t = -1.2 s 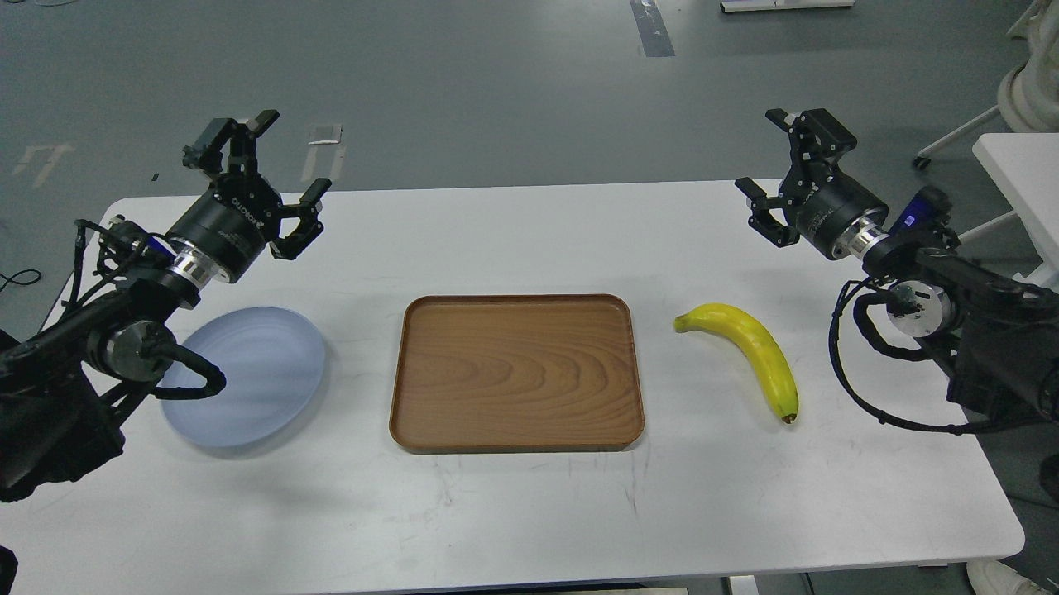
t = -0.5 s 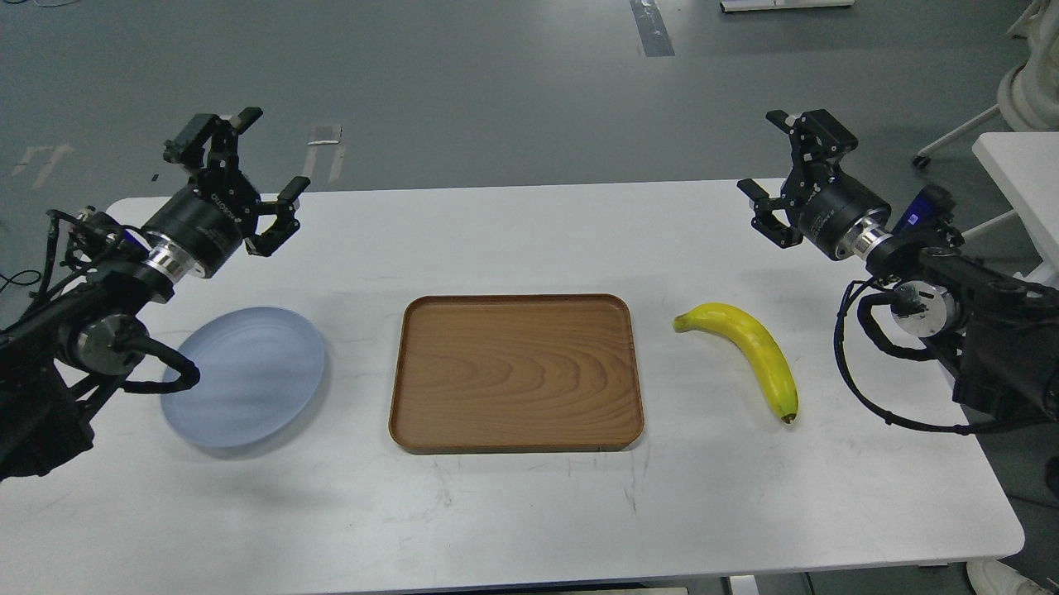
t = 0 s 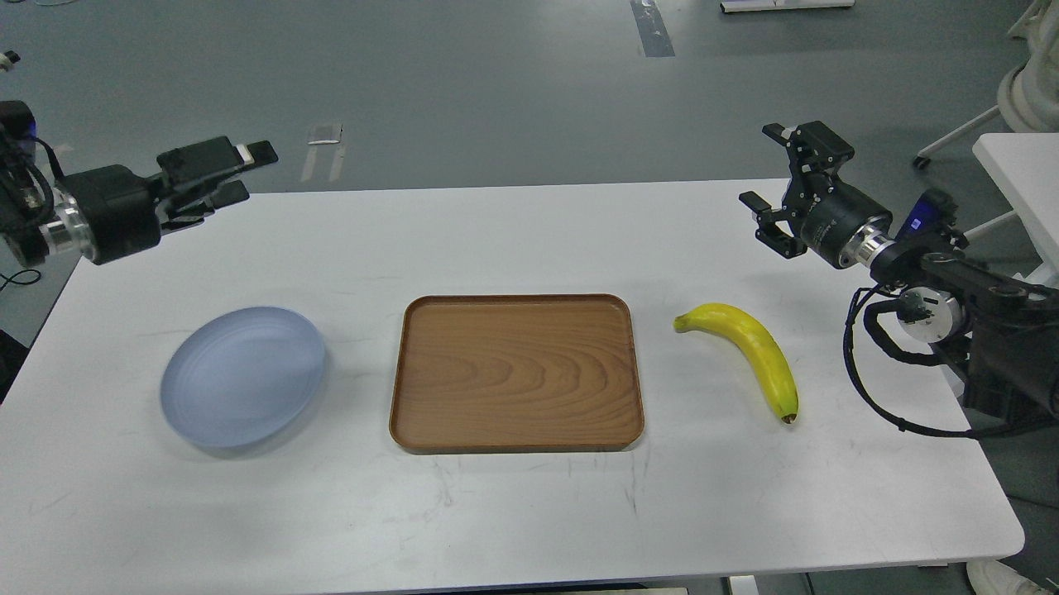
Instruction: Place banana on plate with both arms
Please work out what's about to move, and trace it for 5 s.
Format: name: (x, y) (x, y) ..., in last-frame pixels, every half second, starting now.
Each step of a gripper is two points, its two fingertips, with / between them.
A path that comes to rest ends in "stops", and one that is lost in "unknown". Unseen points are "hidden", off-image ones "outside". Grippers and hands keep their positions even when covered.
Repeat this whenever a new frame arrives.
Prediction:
light blue plate: (243, 377) (243, 377) (243, 377) (243, 377) (259, 372) (365, 349) (470, 326) (527, 336) (529, 355) (531, 365) (533, 367)
robot's left gripper: (272, 162)/(244, 192) (205, 330)/(149, 326) (187, 367)/(130, 366) (194, 377)/(170, 377) (187, 366)/(187, 366) (227, 302)/(227, 302) (419, 245)/(419, 245) (483, 298)/(483, 298) (484, 313)/(478, 311) (505, 272)/(457, 268) (282, 82)/(310, 149)
robot's right gripper: (773, 125)/(748, 188) (762, 125)/(739, 188) (761, 125)/(738, 188) (763, 128)/(740, 191) (761, 131)/(739, 194) (767, 130)/(744, 193) (778, 121)/(754, 185) (791, 109)/(766, 173) (793, 110)/(769, 175) stops

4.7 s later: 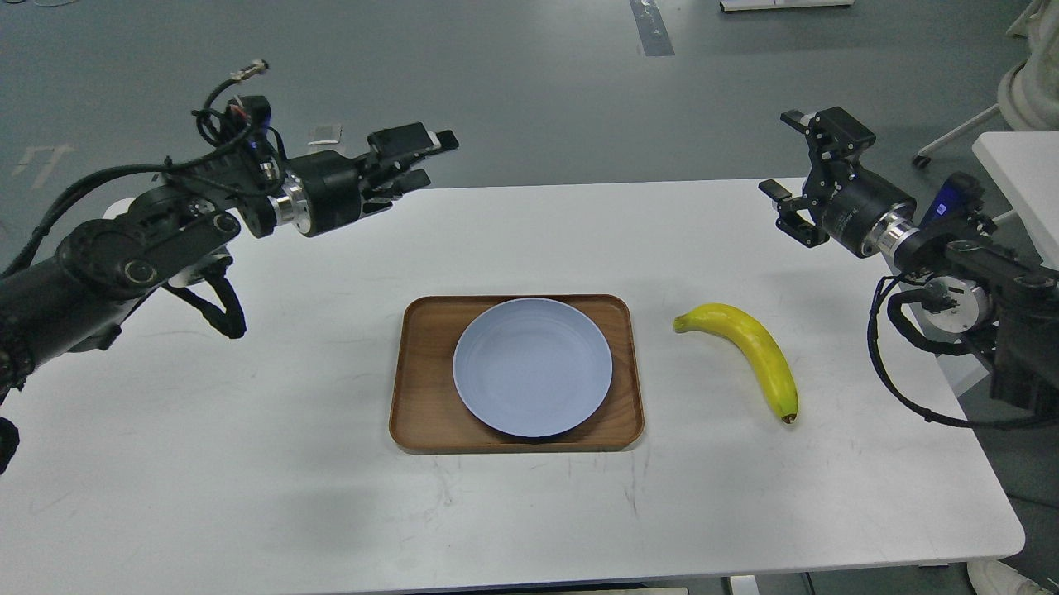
yellow banana: (751, 349) (751, 349) (751, 349) (751, 349) (751, 349) (753, 334) (694, 286) (573, 326) (546, 338) (543, 348) (543, 350)
robot's left gripper: (440, 122)/(418, 167) (202, 137)/(251, 197) (212, 137)/(262, 197) stops
robot's right gripper: (793, 113)/(769, 177) (771, 146)/(768, 206) (734, 231)/(784, 240) (719, 329)/(769, 308) (733, 354)/(778, 333) (751, 351)/(754, 349) (695, 273)/(699, 271) (553, 324)/(559, 320) (544, 343)/(557, 336) (532, 338)/(575, 322) (560, 205)/(604, 228)

